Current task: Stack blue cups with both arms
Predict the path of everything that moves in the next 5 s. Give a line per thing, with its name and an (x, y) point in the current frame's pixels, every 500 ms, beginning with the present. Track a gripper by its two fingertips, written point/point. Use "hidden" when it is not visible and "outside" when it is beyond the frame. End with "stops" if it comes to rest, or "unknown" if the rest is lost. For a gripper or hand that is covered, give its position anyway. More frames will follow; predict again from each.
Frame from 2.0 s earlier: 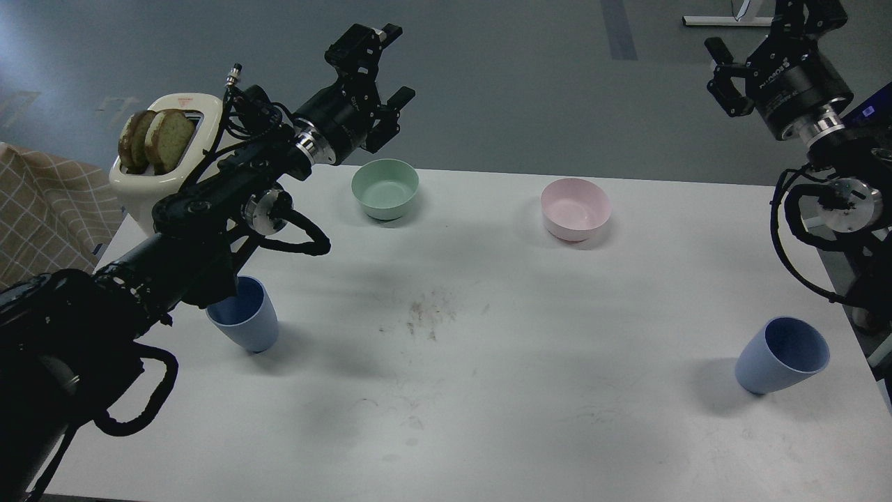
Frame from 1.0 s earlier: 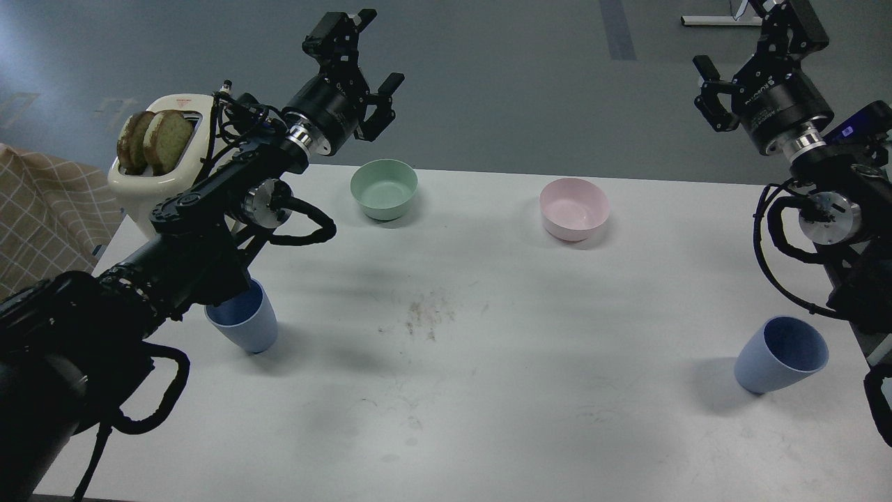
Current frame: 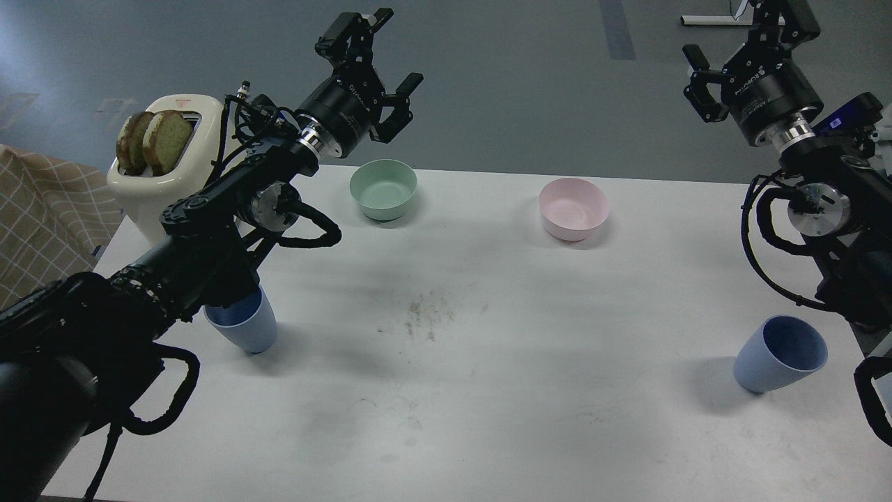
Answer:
blue cup: (243, 315) (243, 315) (243, 315) (243, 315) (243, 315) (243, 315) (243, 315) (245, 315) (295, 292) (350, 267) (432, 257)
robot's left gripper: (388, 15)/(417, 74) (388, 8)/(418, 67) outside/(417, 59) outside/(419, 48) outside (274, 167)/(235, 144) (235, 272)/(196, 246) (246, 303)/(209, 284) (230, 299)/(230, 299) (257, 264)/(257, 264) (445, 231)/(445, 231)
robot's right gripper: outside/(691, 41) outside/(689, 32) outside/(689, 28) outside/(693, 20) outside/(715, 6) outside/(709, 11) outside/(702, 26) outside/(708, 30) outside/(707, 30) outside/(713, 20) outside

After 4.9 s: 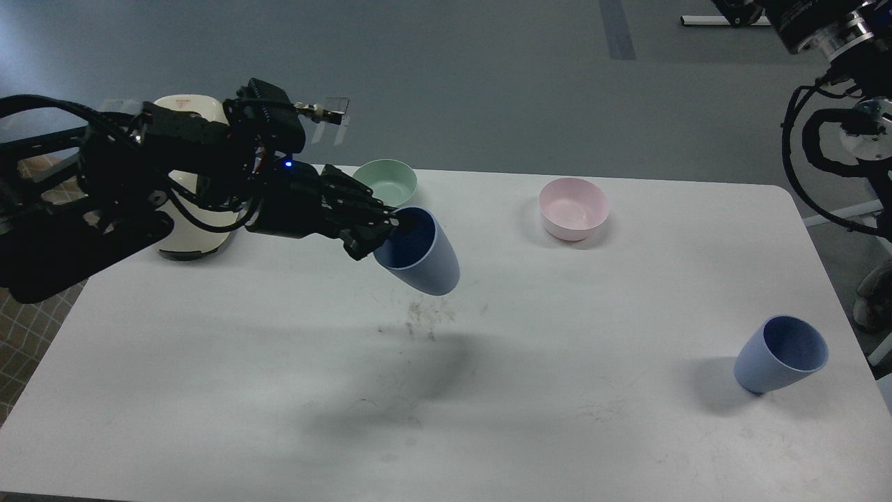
blue cup: (418, 251) (517, 300) (521, 320) (515, 330) stops
robot's left gripper: (423, 227)/(423, 227) (526, 276)/(526, 276) (518, 297)/(518, 297) (517, 313)/(512, 299) (527, 315)/(509, 267) (583, 126)/(539, 104) outside/(462, 6) outside/(484, 53) (495, 11)/(482, 66) stops
robot's right gripper: outside outside outside outside outside outside (817, 160)/(854, 179) (849, 338)/outside (806, 334)/(853, 329) (785, 343)/(800, 341) (793, 343)/(793, 343)

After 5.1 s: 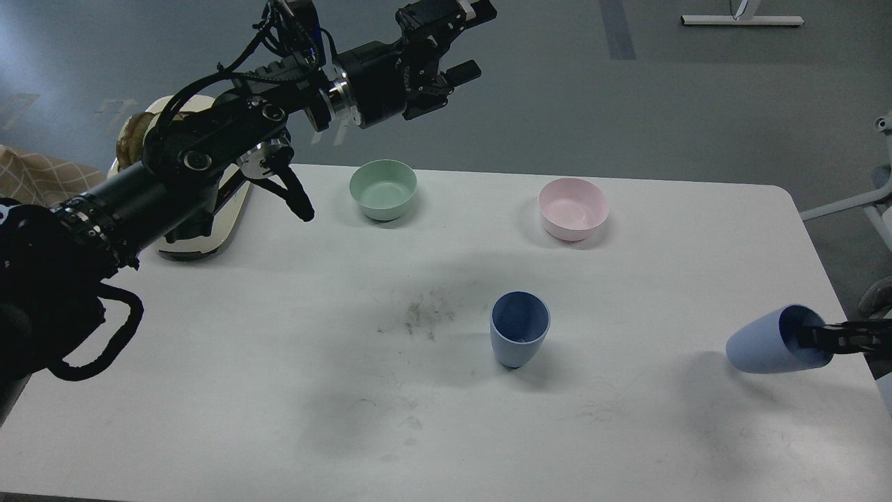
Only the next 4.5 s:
blue cup: (778, 340) (715, 184) (585, 195) (554, 261) (538, 288) (539, 294) (526, 303) stops
robot's left gripper: (489, 11)/(477, 67) (492, 11)/(479, 67) (483, 11)/(471, 66) (478, 10)/(466, 65) (472, 8)/(460, 63) (470, 6)/(459, 61) (470, 5)/(458, 60) (469, 4)/(458, 60) outside/(427, 52) (403, 76)/(414, 129)
robot's right gripper: (797, 337)/(797, 337) (746, 178)/(746, 178) (590, 183)/(590, 183) (552, 247)/(552, 247) (538, 269)/(538, 269) (544, 272)/(544, 272) (538, 294)/(557, 249) (553, 155)/(594, 119) outside/(688, 27) (683, 22)/(652, 79)

